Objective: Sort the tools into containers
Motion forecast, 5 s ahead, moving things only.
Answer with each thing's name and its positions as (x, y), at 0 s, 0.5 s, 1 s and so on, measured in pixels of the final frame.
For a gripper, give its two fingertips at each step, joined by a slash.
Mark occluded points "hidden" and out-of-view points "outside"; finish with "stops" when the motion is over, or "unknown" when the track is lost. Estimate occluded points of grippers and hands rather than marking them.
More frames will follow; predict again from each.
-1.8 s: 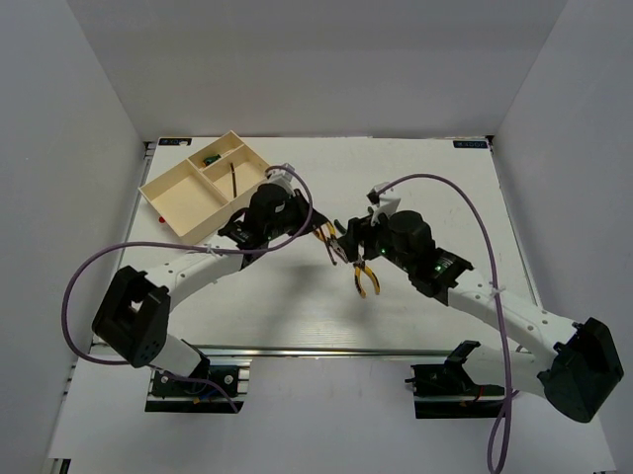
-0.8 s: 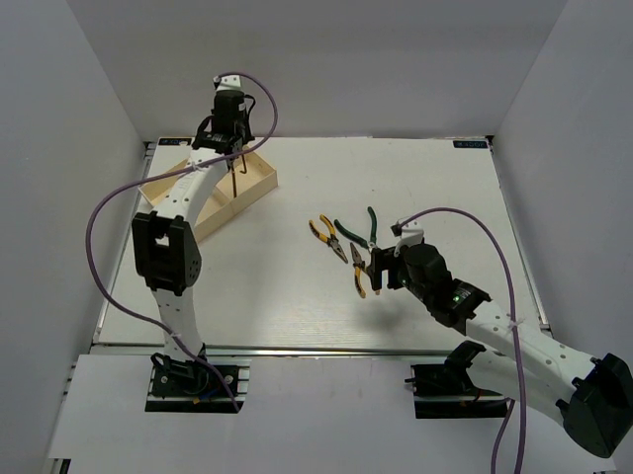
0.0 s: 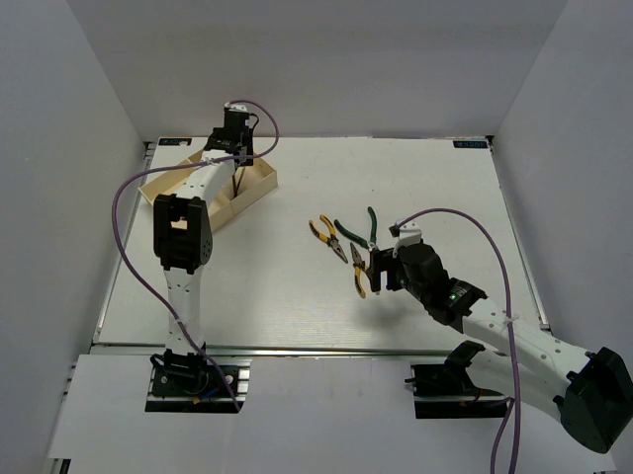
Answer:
robot's left gripper: (222, 159)/(240, 159) (210, 162)/(241, 158) (219, 231)/(249, 226) (225, 242)/(254, 238) (228, 242)/(256, 238) (229, 242)/(257, 238) (236, 235)/(262, 230) (268, 228)/(292, 221) (310, 222)/(335, 216) (328, 226)/(347, 222) (342, 224)/(346, 223)
robot's right gripper: (367, 271)/(395, 263) (367, 267)/(392, 260) (364, 239)/(387, 236) (366, 226)/(384, 225) (371, 233)/(383, 233) (375, 234)/(375, 234) (377, 227)/(380, 227) (372, 224)/(375, 224) (363, 228)/(366, 228) (363, 231)/(366, 231) (358, 233)/(372, 233)

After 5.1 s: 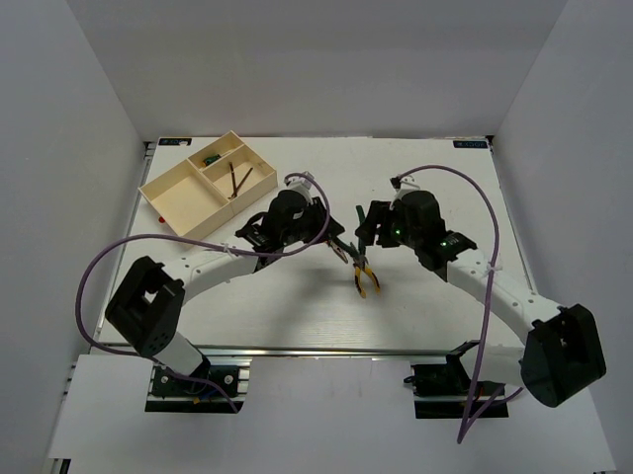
green-handled cutters: (350, 236) (300, 203) (227, 180) (192, 180) (188, 194) (183, 206) hidden hidden (179, 211) stops
yellow-handled pliers: (364, 272) (364, 272) (364, 272) (364, 272) (364, 272) (364, 272) (364, 272) (364, 272) (363, 272) (357, 268) (347, 261)
robot's left gripper: (338, 228)/(343, 227) (285, 198)/(289, 196) (206, 173)/(211, 171) (176, 177)/(180, 174) (174, 197)/(179, 193) (169, 201)/(190, 185) (178, 184)/(203, 170) (224, 217)/(251, 210) (244, 247)/(270, 243) (260, 239)/(282, 233) (301, 242)/(322, 238)
robot's right gripper: (357, 231)/(376, 230) (373, 241)/(399, 239) (378, 260)/(404, 257) (378, 268)/(403, 265) (378, 271)/(402, 268) (379, 282)/(396, 279) (376, 285)/(391, 283) (374, 286)/(386, 285) (375, 282)/(375, 282) (373, 279)/(374, 279) (359, 267)/(361, 267)

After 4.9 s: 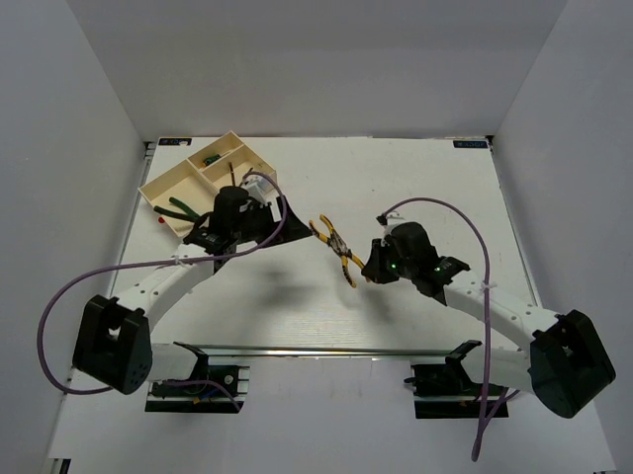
yellow-handled pliers: (348, 261) (343, 261) (341, 257) (343, 255) (321, 242) (248, 199) (201, 180) (204, 200) stops
robot's left gripper: (290, 237)/(311, 232) (320, 242)/(342, 238) (334, 246)/(354, 242) (350, 243)/(353, 243) (326, 234)/(330, 233) (249, 193)/(253, 191) (196, 171)/(199, 169) (186, 187)/(199, 177) (185, 191)/(207, 175) (213, 242)/(237, 230) (216, 252)/(240, 243)
robot's right gripper: (363, 271)/(365, 271) (355, 269)/(357, 268) (351, 264)/(353, 263) (353, 263)/(356, 262) (353, 258)/(374, 253) (362, 264)/(385, 259) (367, 267)/(392, 261) (365, 269)/(390, 263) (357, 262)/(381, 254) (339, 255)/(361, 246) (326, 249)/(345, 242)

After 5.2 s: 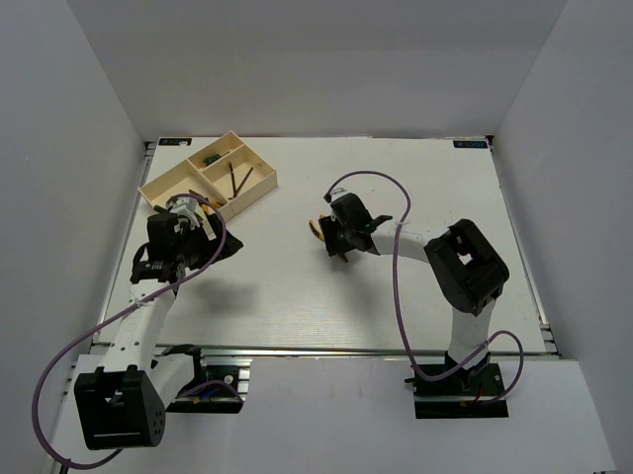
yellow-handled pliers: (328, 237) (329, 236) (329, 247) (323, 245) (326, 241) (328, 244) (332, 243) (291, 223) (224, 191) (200, 191) (191, 190)
robot's left gripper: (216, 252)/(241, 243) (218, 252)/(242, 243) (233, 244)/(254, 234) (274, 243)/(293, 233) (296, 244)/(316, 232) (312, 238)/(325, 227) (323, 231)/(325, 229) (287, 215)/(290, 213) (203, 180)/(206, 177) (182, 182)/(184, 179) (173, 182)/(176, 179)
robot's right gripper: (327, 248)/(343, 242) (334, 246)/(340, 244) (335, 256)/(340, 253) (327, 253)/(333, 251) (329, 250)/(335, 247) (332, 253)/(337, 250) (332, 255)/(341, 251) (339, 260)/(361, 251) (358, 276)/(382, 267) (364, 276)/(391, 267) (364, 279)/(392, 269)

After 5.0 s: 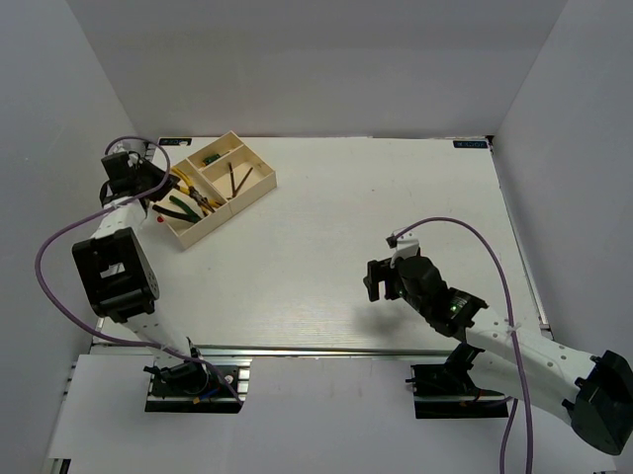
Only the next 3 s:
yellow-handled pliers: (191, 190) (181, 184) (186, 193) (186, 203) stops
robot's left gripper: (173, 182)/(176, 179) (163, 176)/(165, 173) (169, 194)/(177, 181) (158, 182)/(178, 164) (189, 248)/(214, 234) (199, 256)/(225, 246) (200, 257)/(225, 246)
robot's right gripper: (364, 279)/(392, 269) (365, 280)/(392, 271) (364, 282)/(392, 272) (364, 277)/(393, 268) (377, 269)/(407, 265) (385, 276)/(414, 274) (386, 278)/(415, 277)

